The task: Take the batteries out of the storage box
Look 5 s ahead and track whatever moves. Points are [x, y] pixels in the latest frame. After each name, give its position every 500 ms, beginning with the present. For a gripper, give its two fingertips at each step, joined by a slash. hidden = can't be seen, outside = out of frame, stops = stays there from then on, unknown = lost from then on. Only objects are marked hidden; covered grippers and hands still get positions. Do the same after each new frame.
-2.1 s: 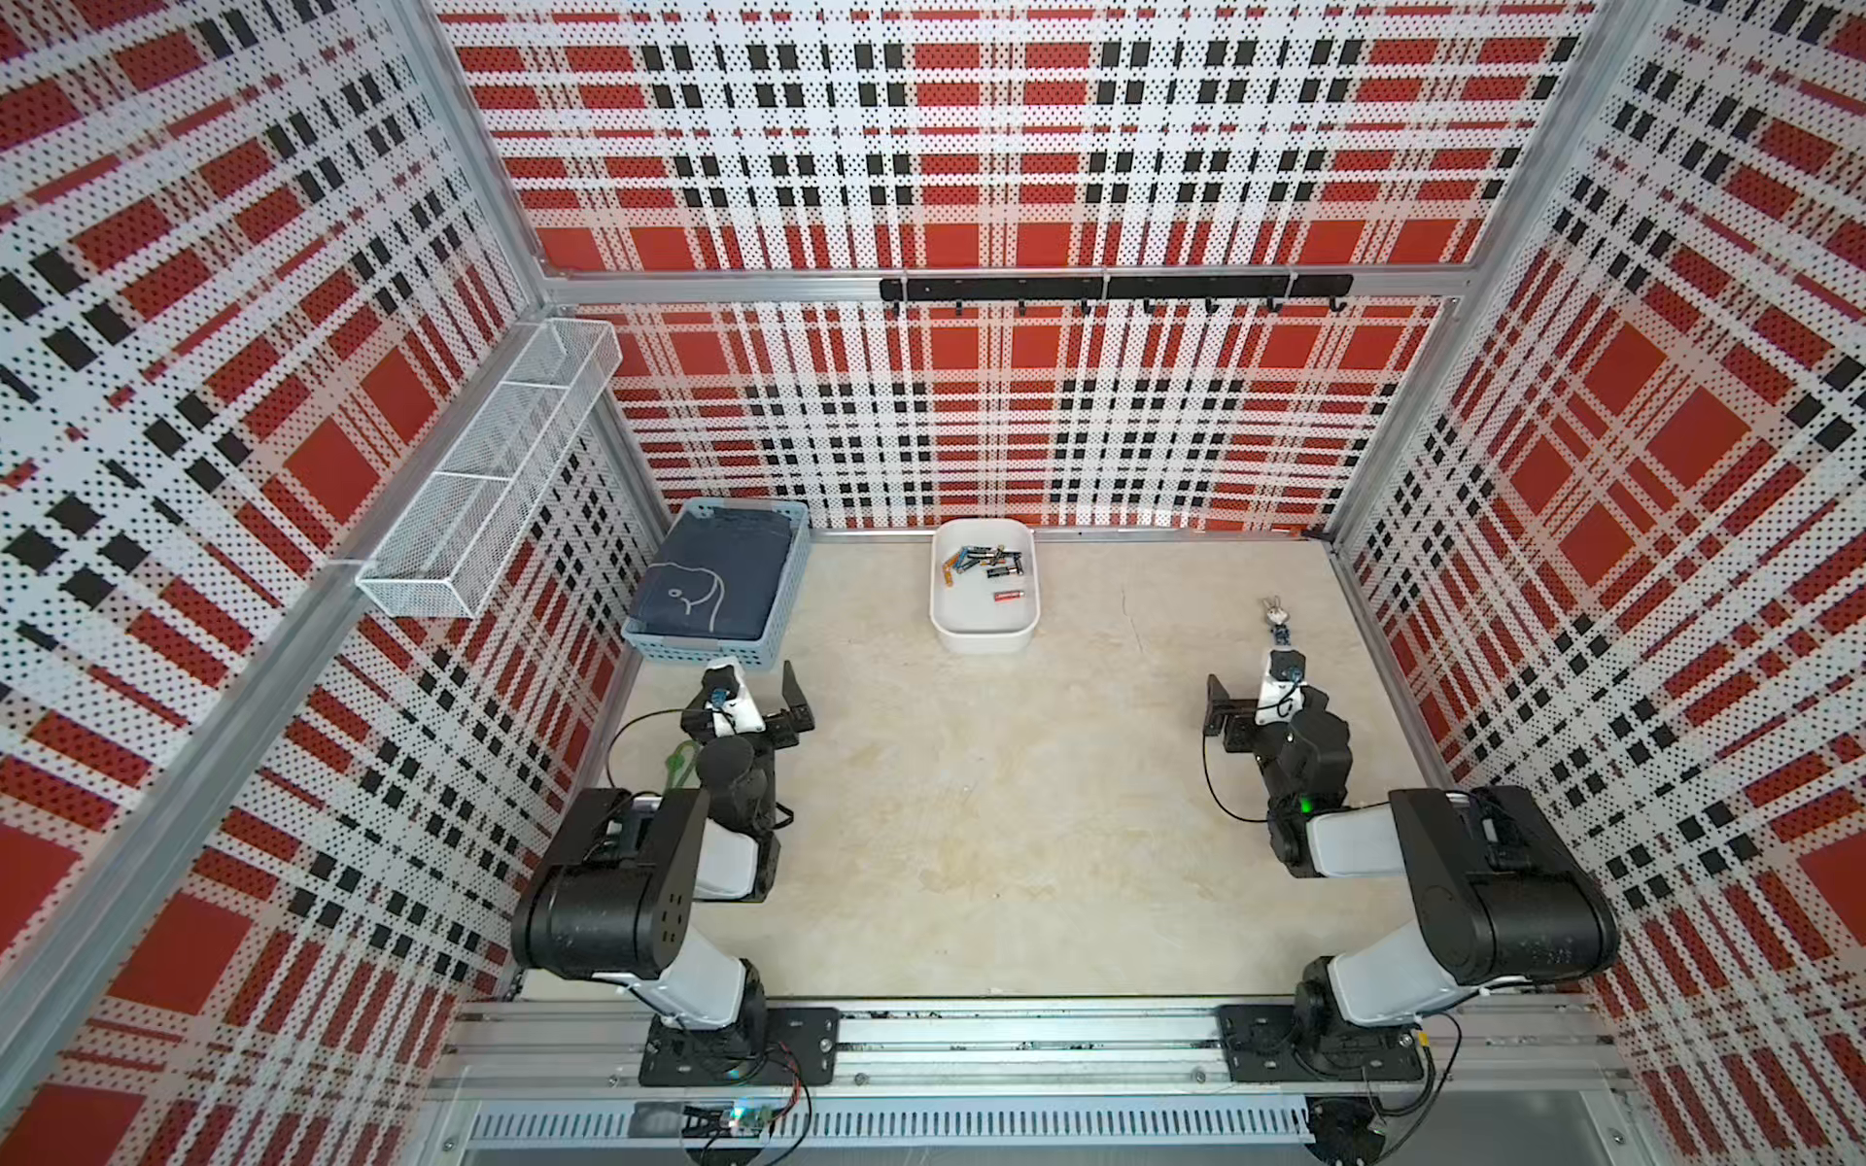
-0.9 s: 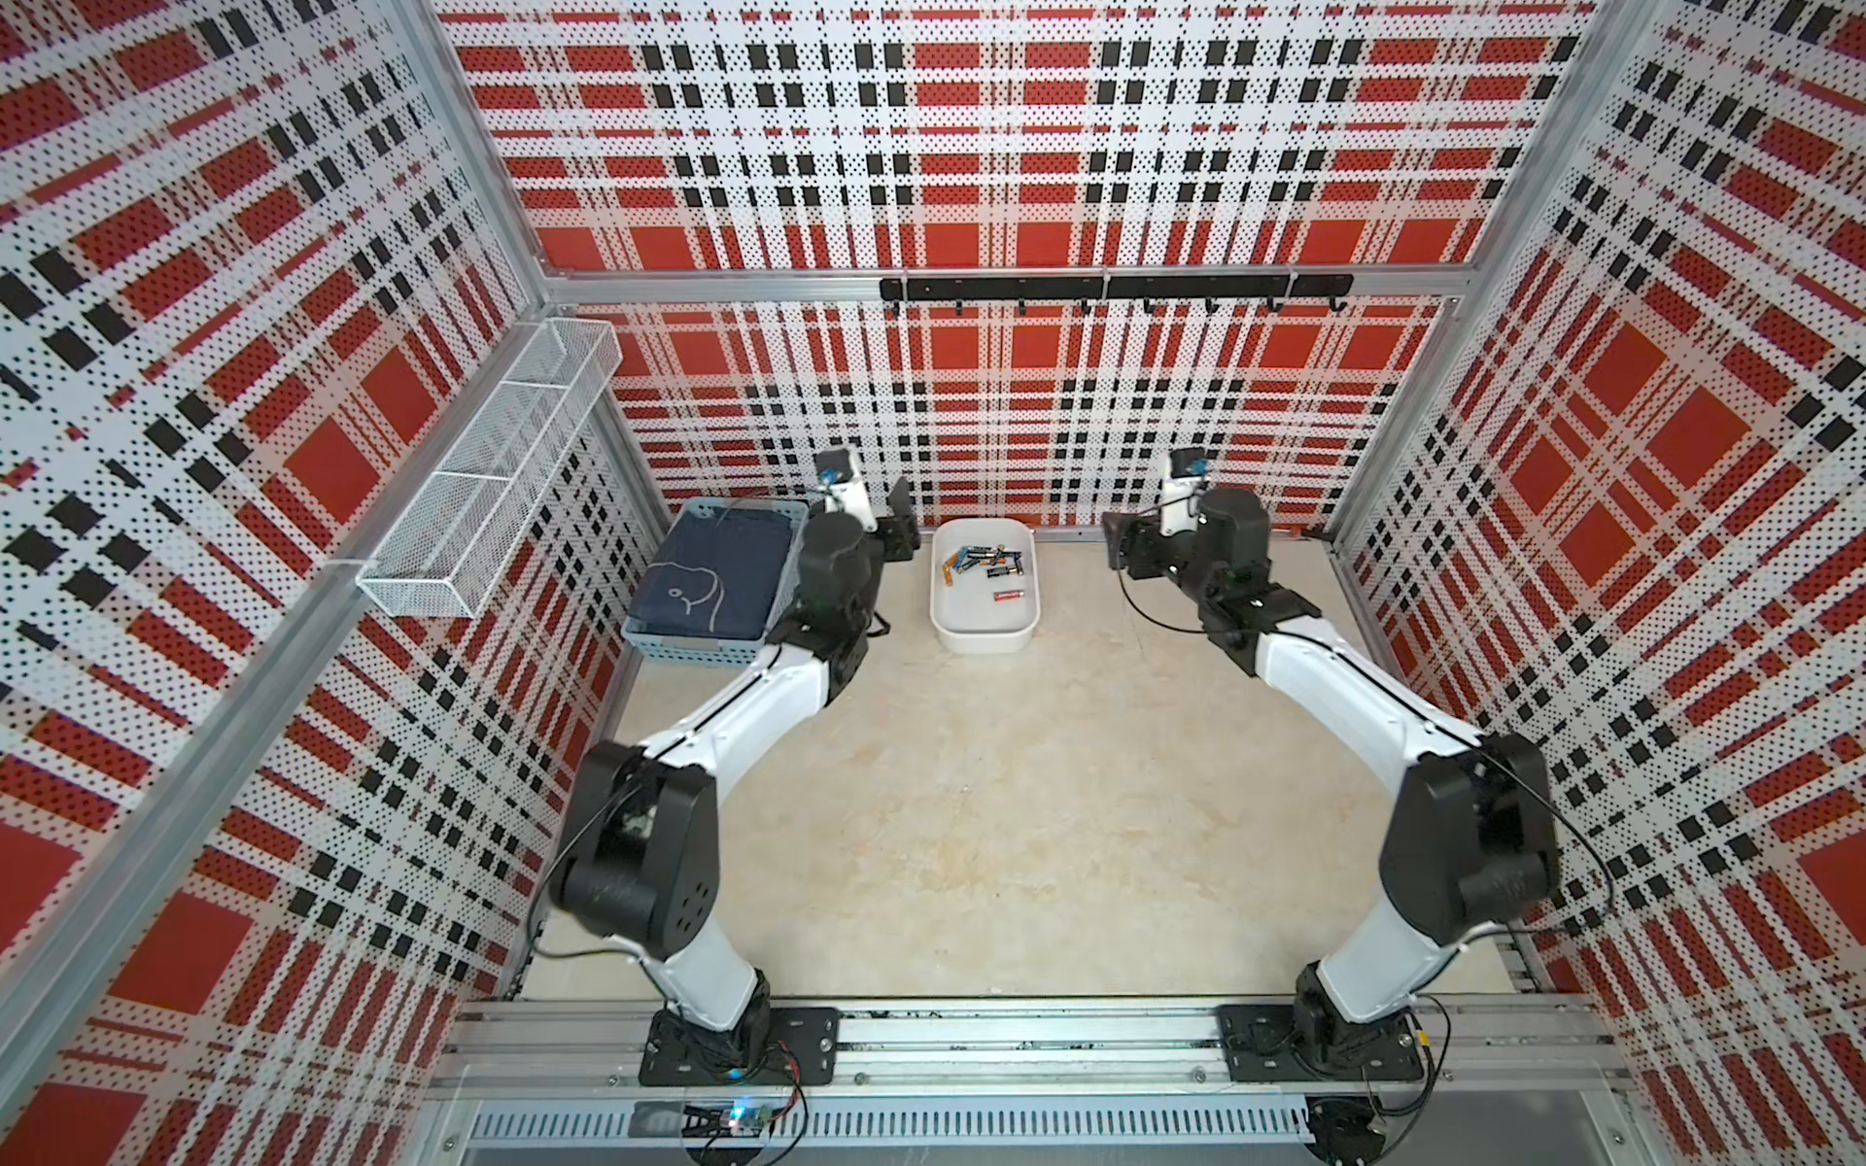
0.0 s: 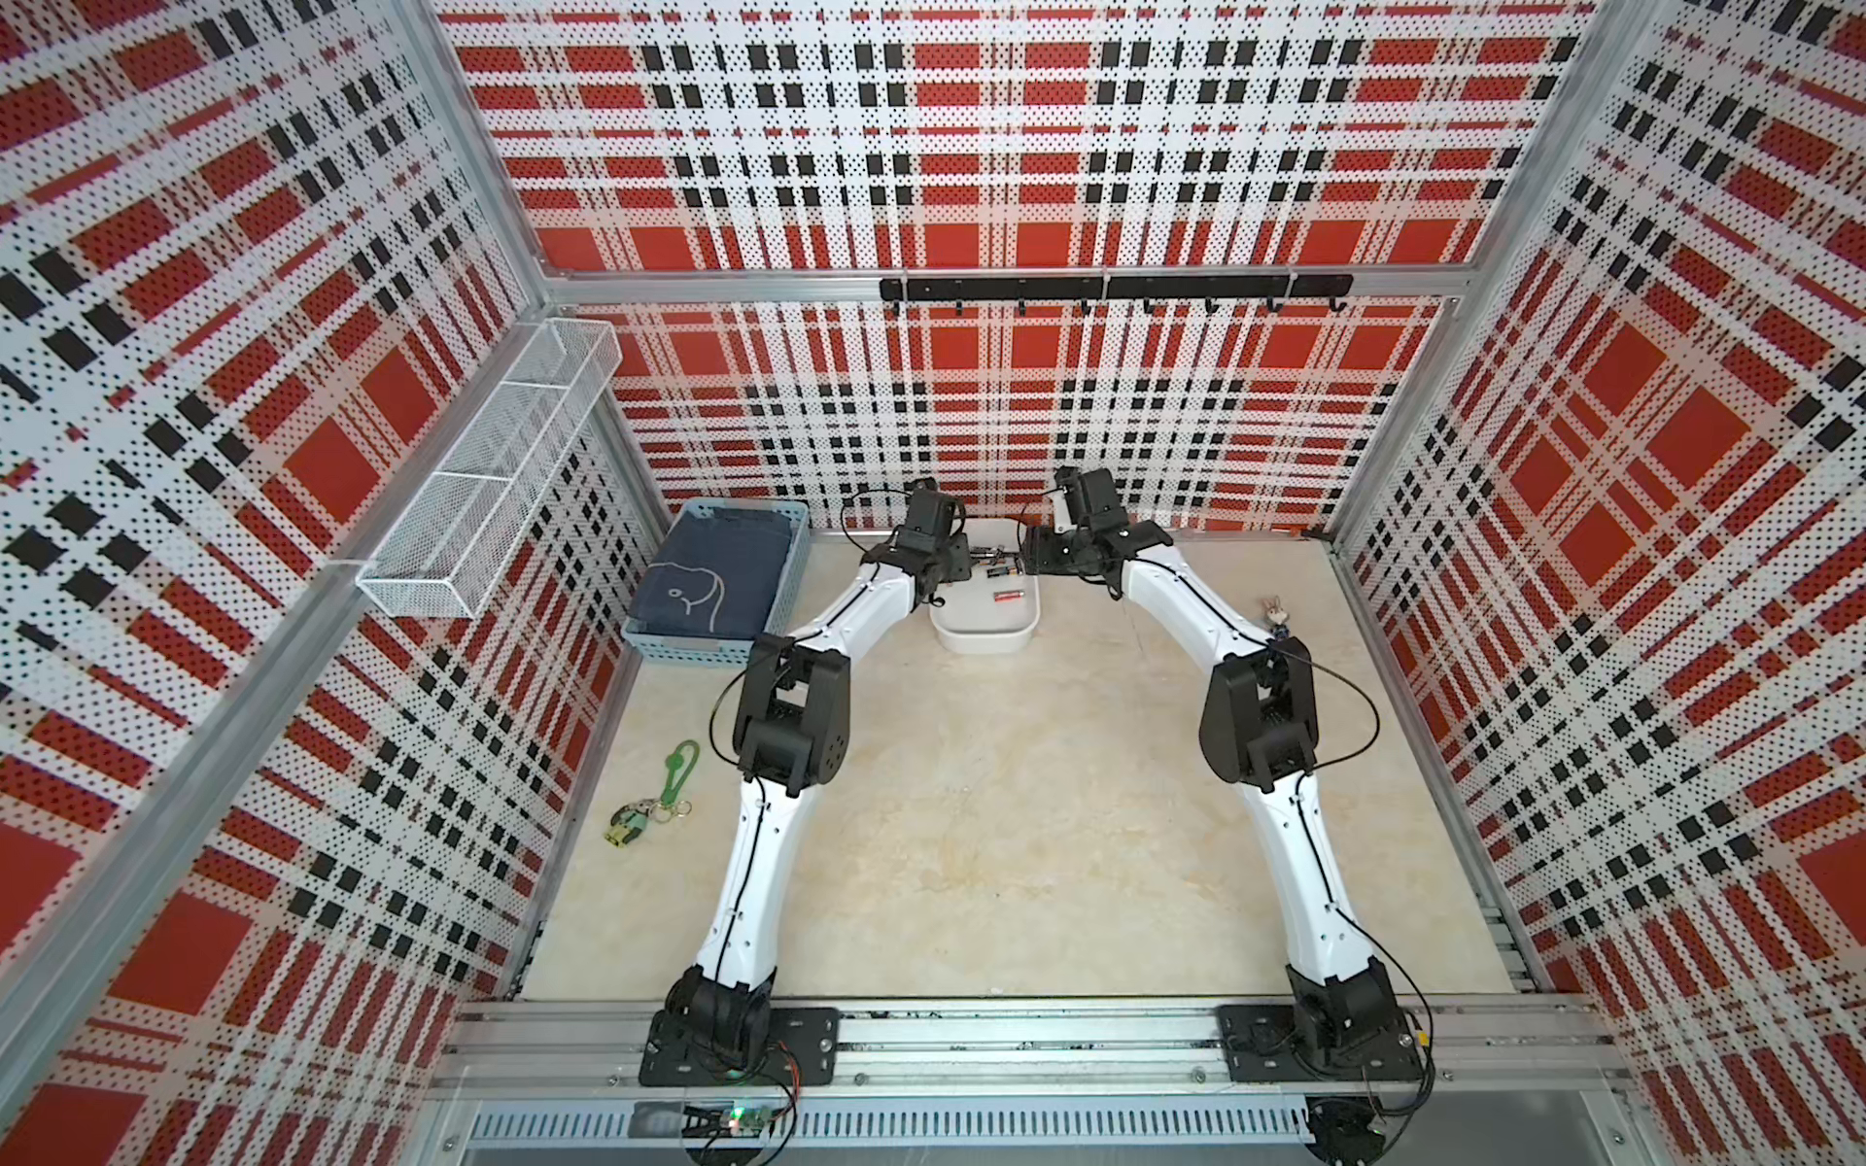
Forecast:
white storage box: [985, 583] [994, 586] [1003, 598] [1023, 686] [1021, 746] stops
red battery: [1006, 595] [1012, 595] [1021, 609] [1034, 669] [1032, 737] [1033, 748] [1035, 743] [1035, 743] hidden hidden hidden
black and copper battery: [991, 560] [994, 563] [1003, 574] [1026, 651] [1023, 711] [1023, 711] [1023, 708] hidden hidden hidden hidden
small black battery: [1006, 566] [1009, 568] [1015, 577] [1041, 654] [1041, 714] [1041, 714] [1041, 711] [1041, 711] hidden hidden hidden
black battery: [997, 571] [1003, 571] [1009, 583] [1029, 657] [1026, 720] [1026, 720] [1026, 720] hidden hidden hidden hidden
robot's left gripper: [934, 557]/[965, 554] [947, 581]/[953, 580] [956, 593]/[960, 593] [965, 690]/[969, 689] [957, 748]/[961, 747] [958, 742]/[963, 742] [953, 728]/[975, 727] [1027, 671]/[1043, 674] [1056, 735]/[1067, 742] [1056, 746]/[1059, 748] [1051, 749]/[1052, 750]
robot's right gripper: [1020, 550]/[1057, 552] [1018, 579]/[1041, 580] [1042, 597]/[1047, 598] [1068, 686]/[1074, 686] [1064, 745]/[1073, 745] [1052, 744]/[1084, 745] [1069, 710]/[1111, 711] [1118, 732]/[1149, 731] [1144, 778]/[1175, 775] [1159, 767]/[1195, 764] [1162, 764]/[1198, 762]

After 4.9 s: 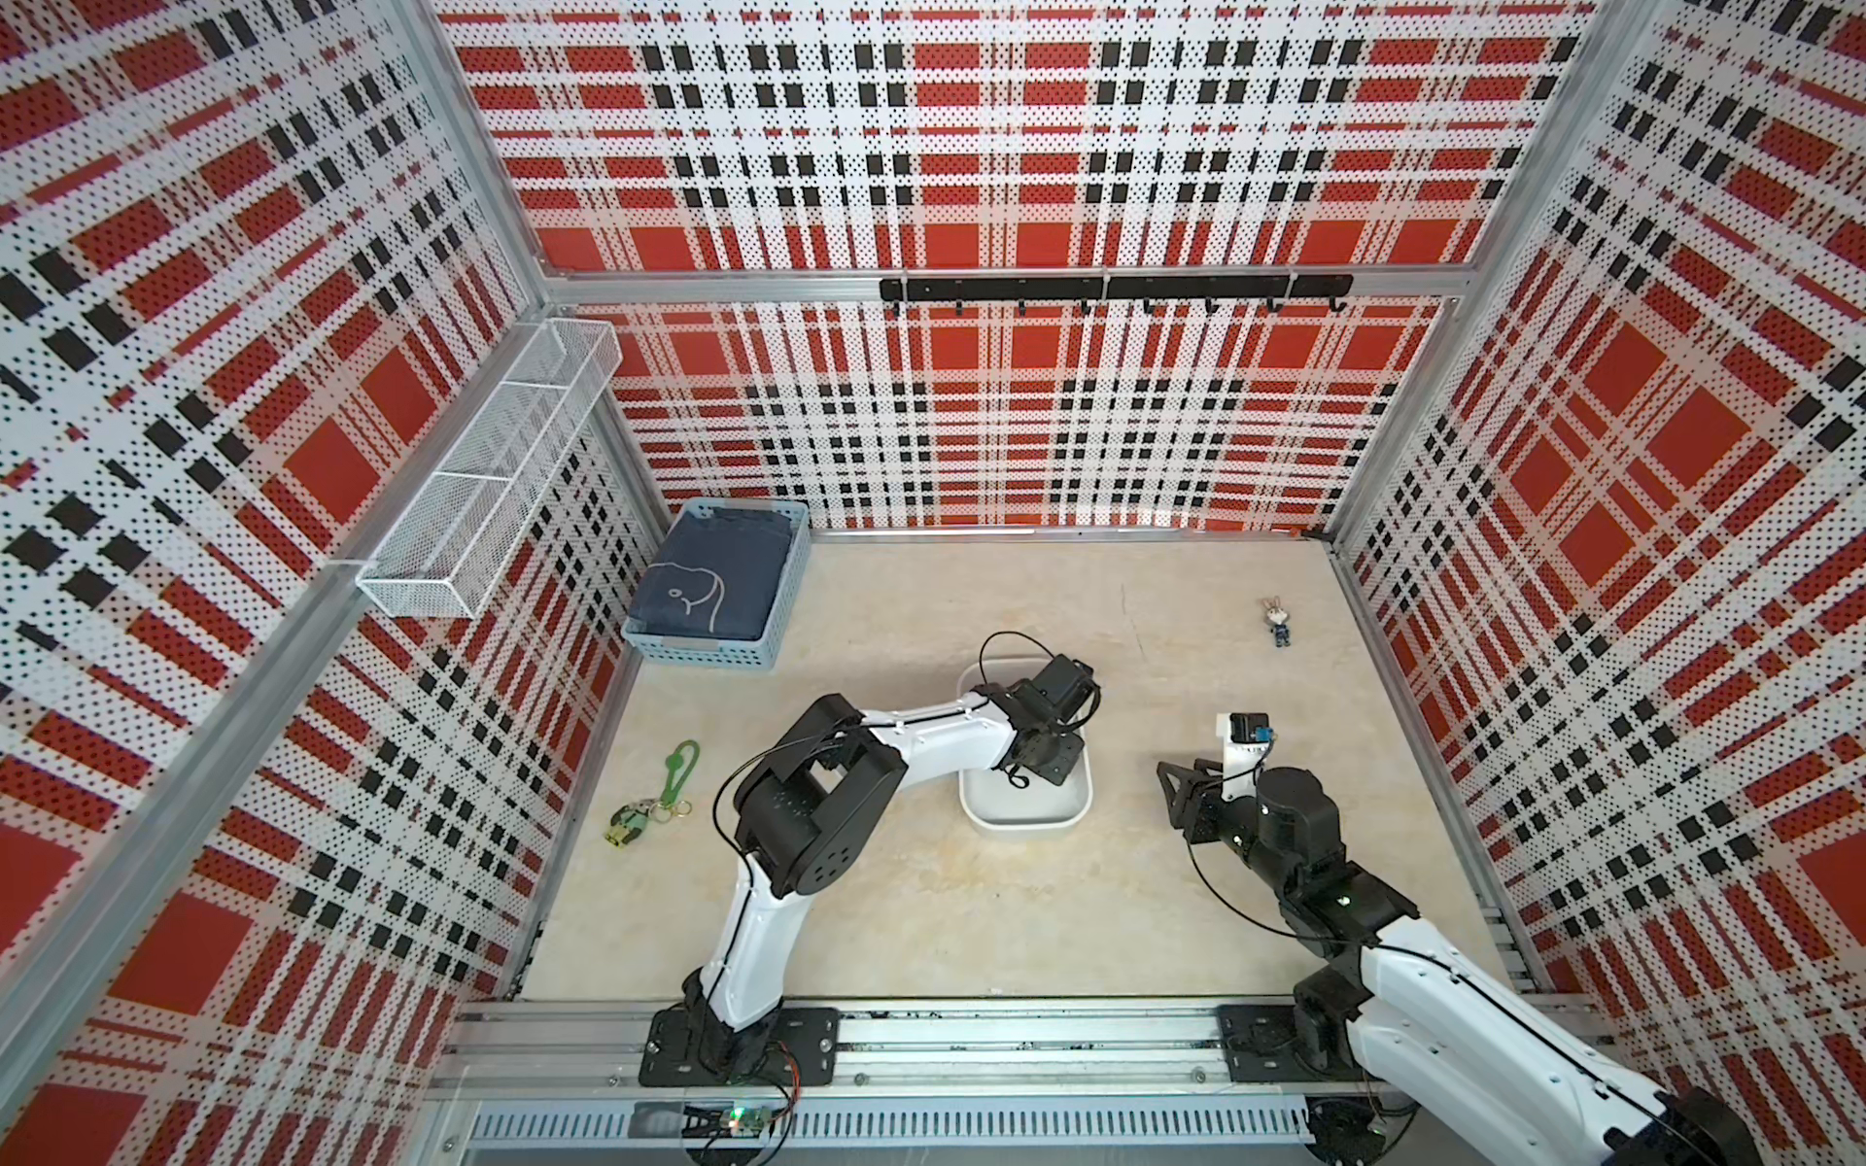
robot's left gripper: [1050, 751]/[1053, 753] [1054, 740]/[1055, 741] [1037, 722]/[1061, 738] [1027, 723]/[1051, 742] [1040, 726]/[1045, 729] [1014, 660]/[1021, 661] [908, 707]/[915, 707] [910, 713]/[921, 714] [900, 662]/[949, 662] [839, 709]/[897, 703] [836, 725]/[895, 719]
robot's right gripper: [1160, 767]/[1196, 764] [1166, 761]/[1202, 759] [1167, 760]/[1205, 758] [1170, 758]/[1208, 757] [1172, 756]/[1212, 756] [1173, 756]/[1212, 755] [1168, 761]/[1206, 759] [1167, 762]/[1206, 760] [1130, 745]/[1168, 737] [981, 688]/[1024, 684] [979, 703]/[1014, 704]

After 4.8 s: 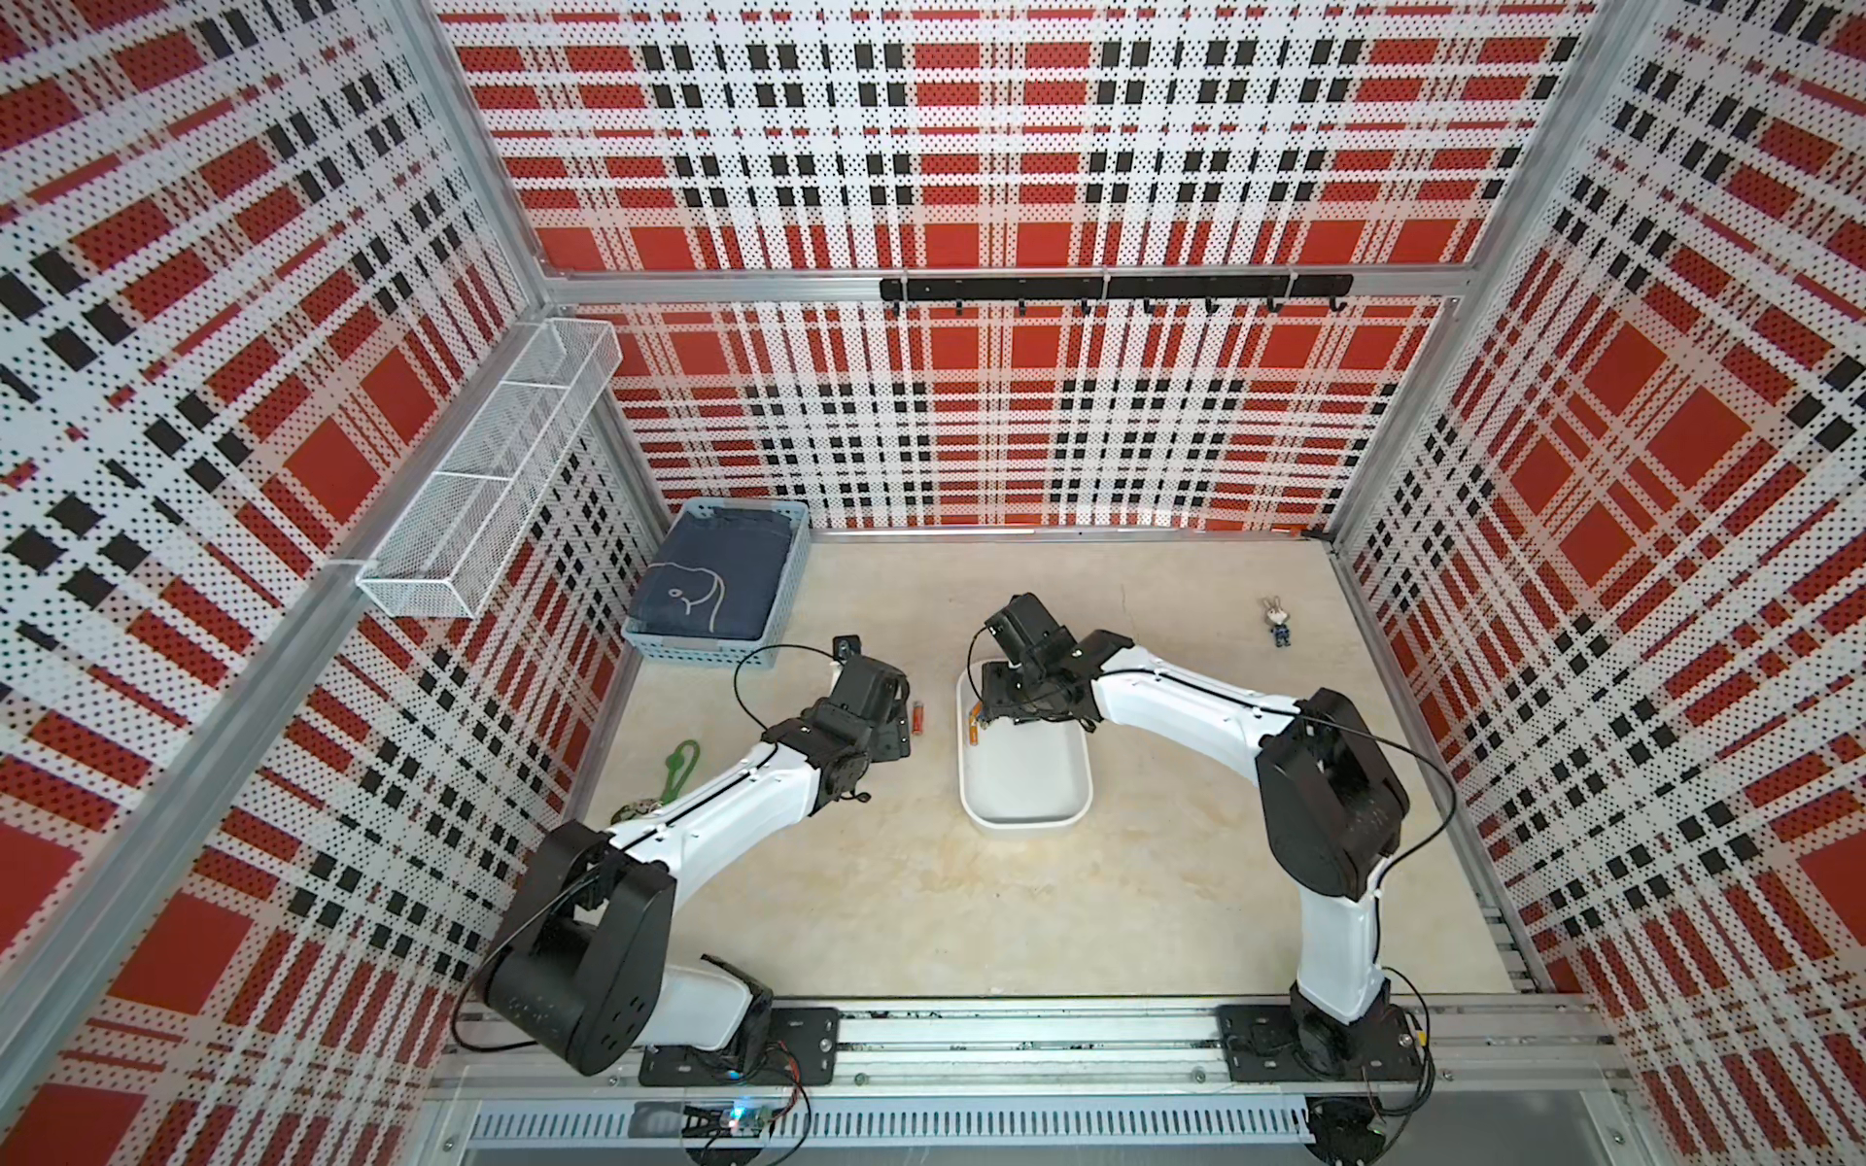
robot's left gripper: [834, 726]/[893, 720] [850, 735]/[907, 732] [861, 730]/[919, 730] [868, 725]/[926, 725] [870, 720]/[928, 720] [874, 717]/[932, 717] [884, 710]/[941, 712] [891, 713]/[948, 716] [891, 714]/[949, 718] [898, 713]/[955, 719] [939, 686]/[985, 691]
robot's right gripper: [981, 696]/[1020, 696] [979, 704]/[1010, 705] [985, 707]/[1004, 707] [987, 711]/[1008, 710] [986, 709]/[996, 708] [997, 704]/[1002, 704] [1008, 701]/[1027, 700] [1017, 724]/[1047, 723] [1021, 724]/[1048, 724] [1038, 727]/[1049, 726] [1076, 672]/[1088, 673]

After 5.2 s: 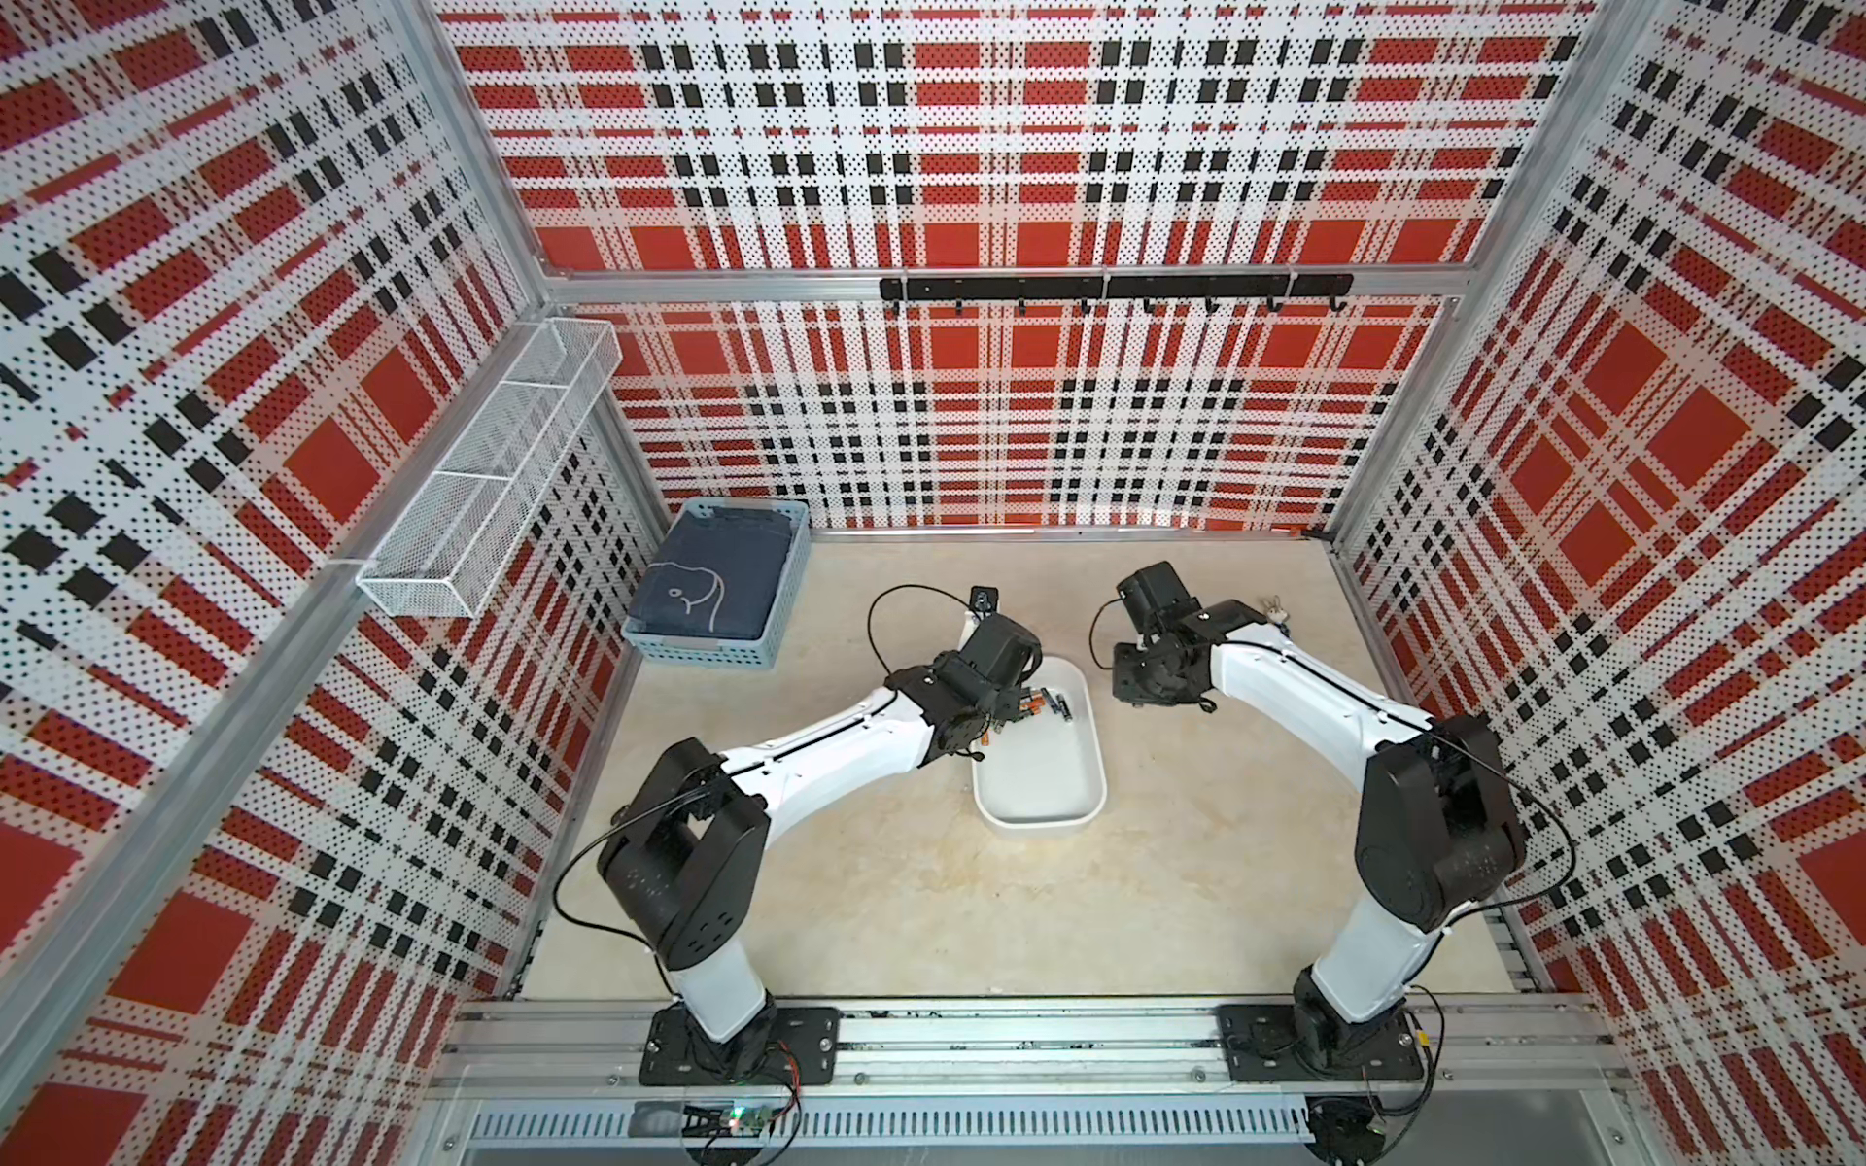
robot's left gripper: [965, 670]/[1005, 674] [1014, 706]/[1037, 709] [1012, 716]/[1034, 720] [996, 706]/[1017, 709] [996, 693]/[1018, 697] [991, 697]/[1010, 700] [1008, 706]/[1023, 709] stops
robot's right gripper: [1129, 687]/[1140, 688] [1141, 716]/[1152, 716] [1135, 717]/[1158, 718] [1148, 674]/[1179, 676] [1159, 683]/[1192, 685] stops

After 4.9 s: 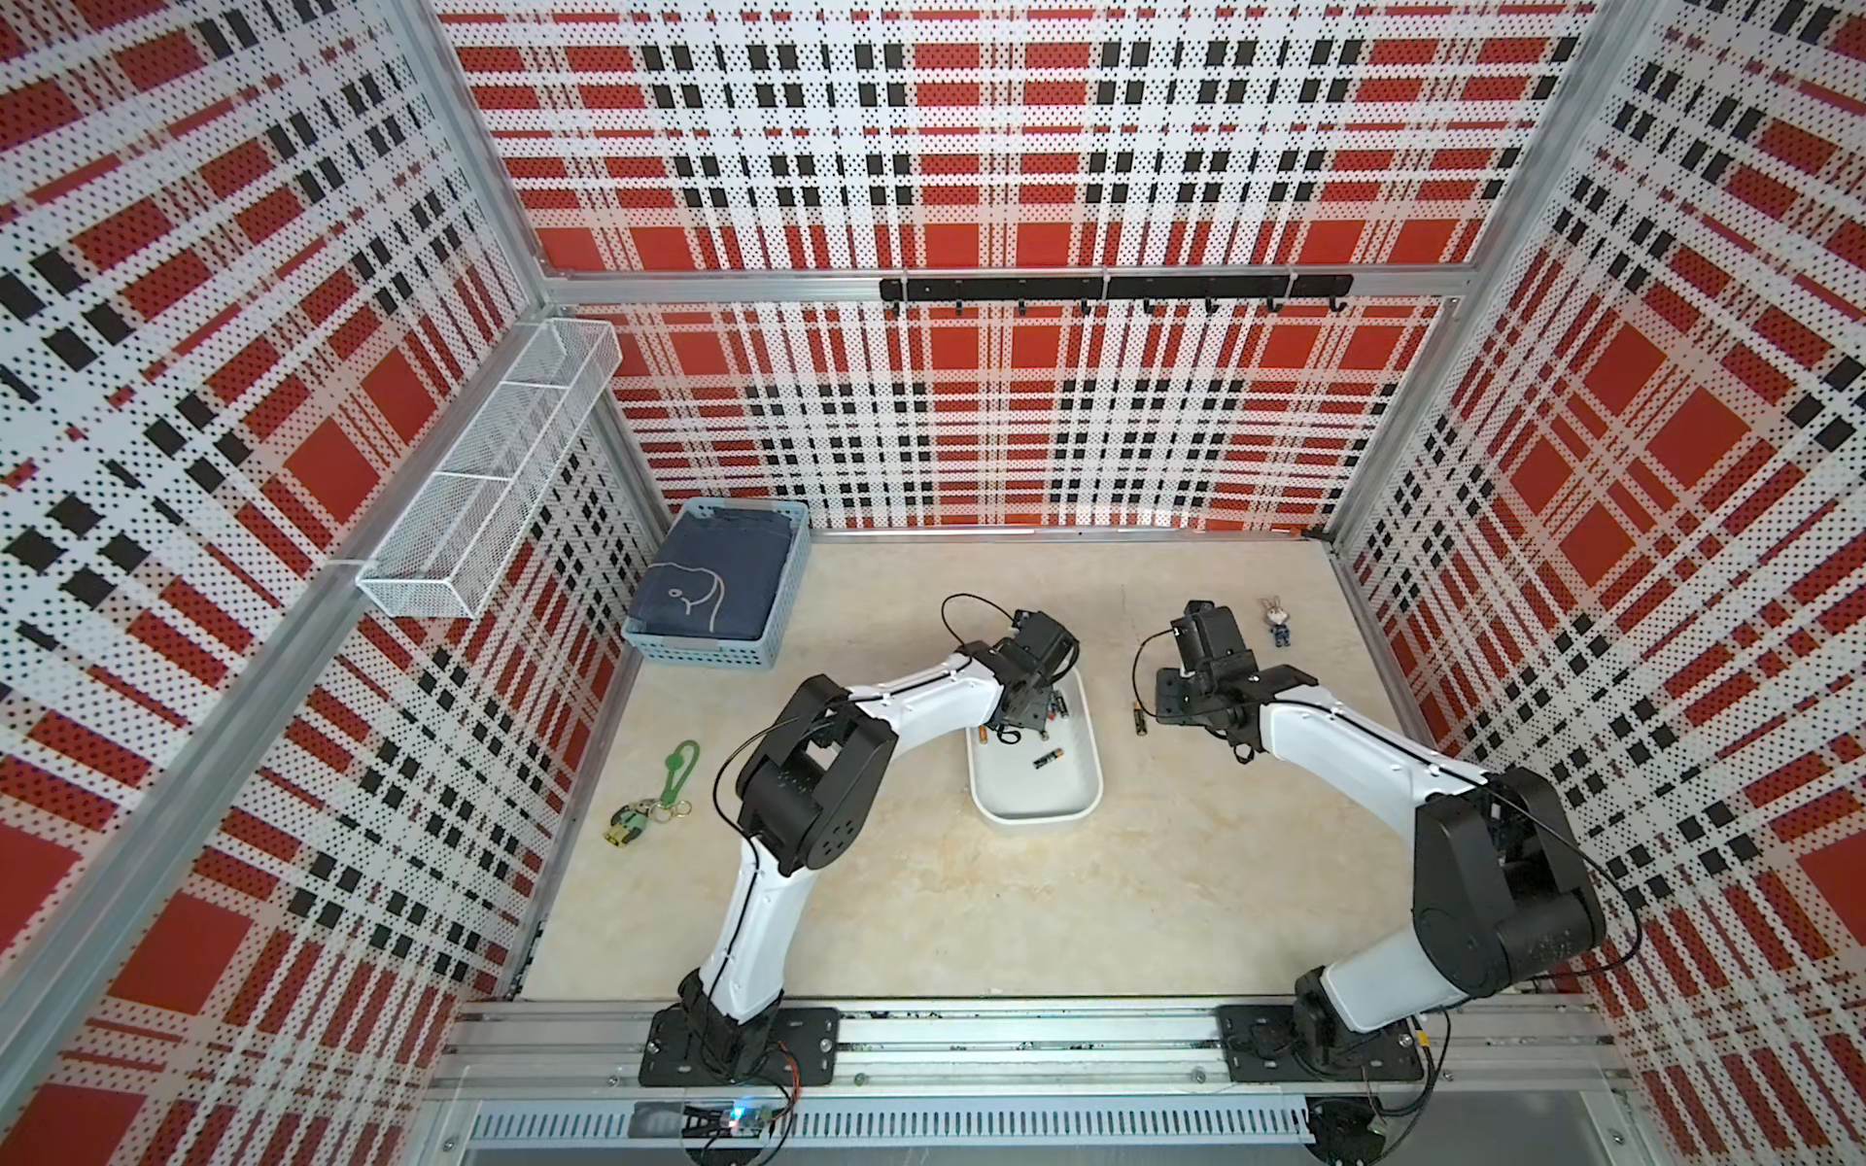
small black battery: hidden hidden [1041, 720] hidden hidden hidden hidden hidden hidden hidden [1172, 714]
robot's left gripper: [1008, 702]/[1015, 703] [945, 659]/[952, 659] [872, 710]/[879, 710] [881, 712]/[889, 711] [873, 697]/[895, 697] [894, 657]/[918, 656] [895, 660]/[919, 659] [929, 660]/[953, 660] [1029, 699]/[1050, 709] [1024, 714]/[1049, 727] [1024, 710]/[1051, 725]
robot's right gripper: [1164, 693]/[1197, 695] [1134, 697]/[1164, 695] [1053, 674]/[1080, 669] [1024, 719]/[1055, 712] [1025, 726]/[1053, 719] [1030, 735]/[1053, 729] [1031, 726]/[1039, 725] [1082, 659]/[1090, 659] [1192, 713]/[1200, 714] [1167, 713]/[1175, 714] [1162, 712]/[1188, 714]

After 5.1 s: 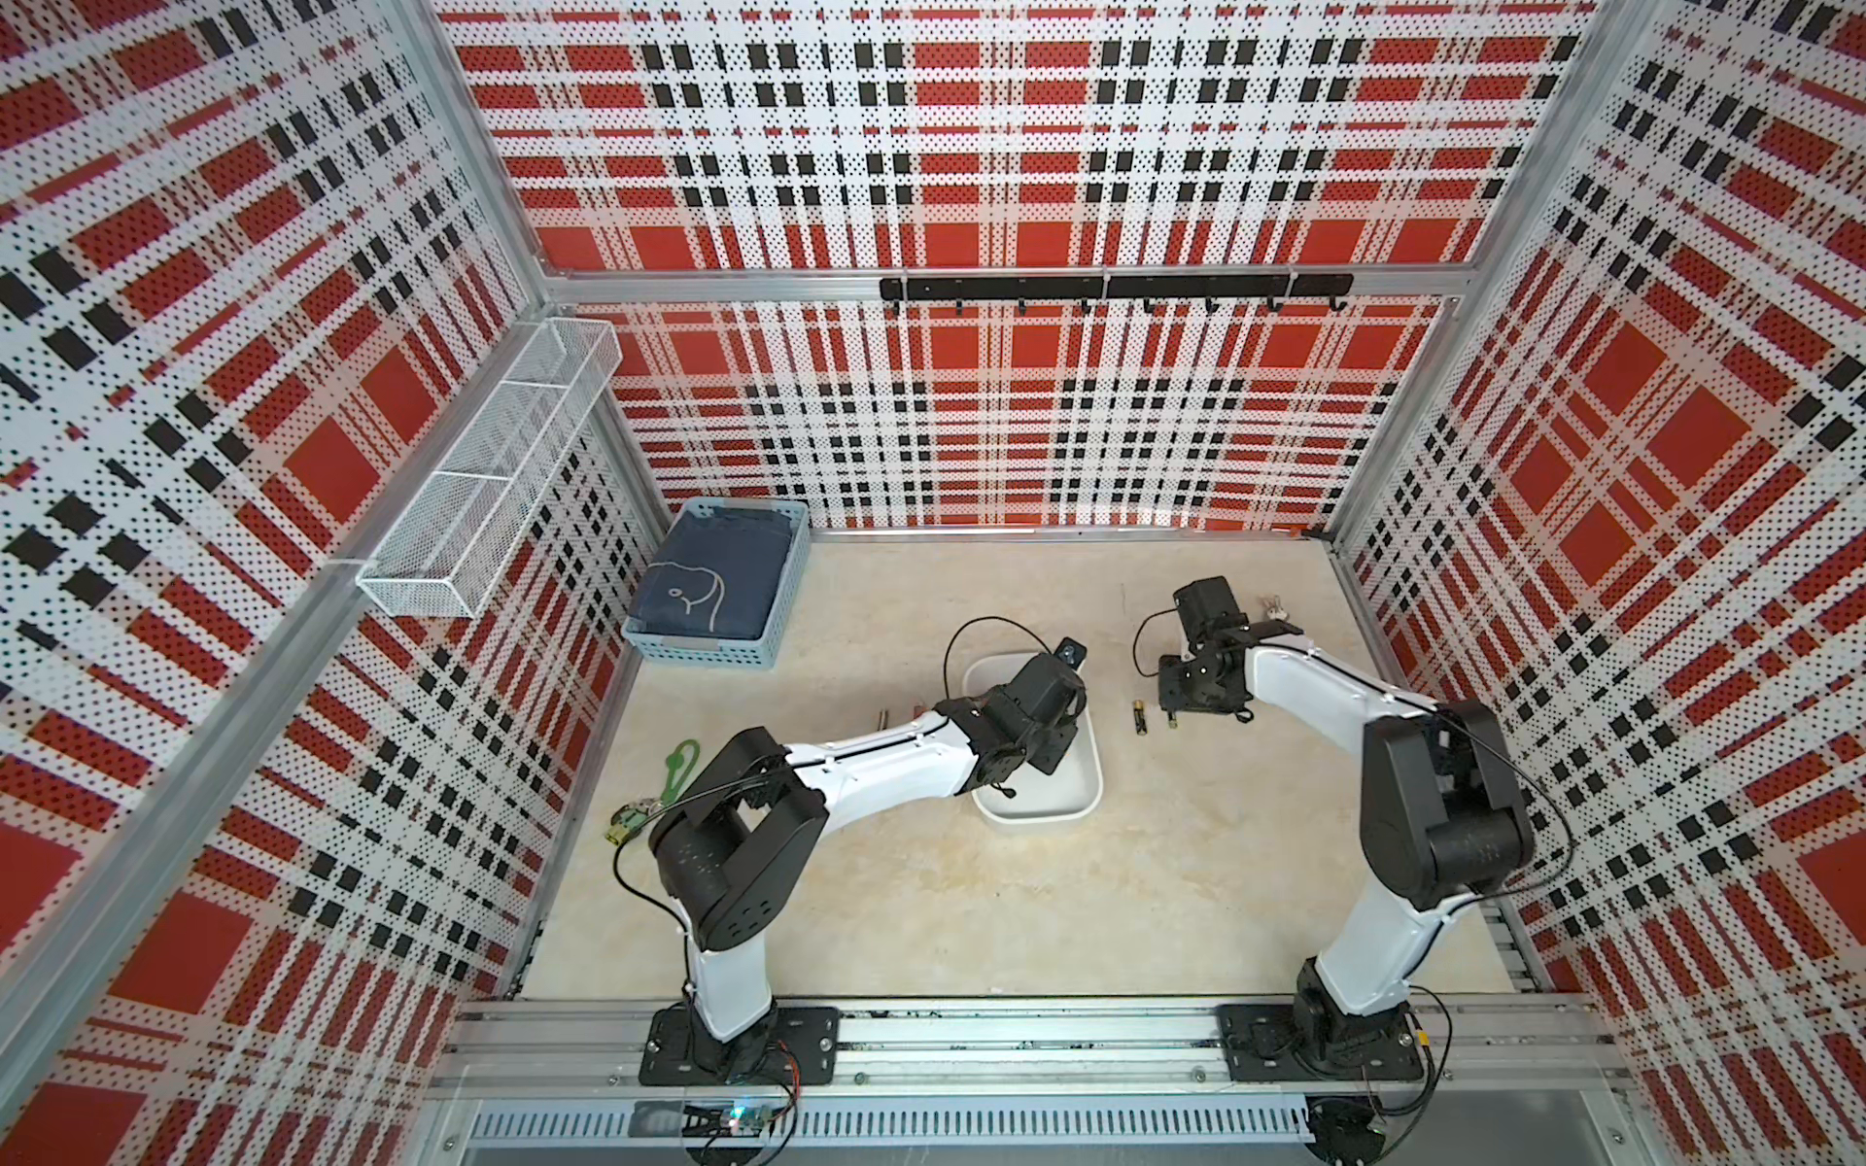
robot's left gripper: [1033, 711]/[1060, 727] [1047, 733]/[1070, 754] [1044, 736]/[1058, 749] [1041, 735]/[1046, 739] [1009, 690]/[1016, 693] [860, 670]/[867, 670] [843, 707]/[850, 707] [838, 708]/[852, 707] [840, 687]/[866, 685] [841, 700]/[868, 696] [870, 683]/[898, 680]
robot's right gripper: [1164, 695]/[1195, 697] [1177, 680]/[1222, 684] [1179, 676]/[1224, 681] [1193, 667]/[1240, 672] [1182, 667]/[1226, 672] [1034, 672]/[1071, 666] [988, 699]/[1020, 697] [982, 723]/[1014, 719] [974, 716]/[1003, 713] [989, 722]/[1003, 720] [999, 725]/[1007, 724]

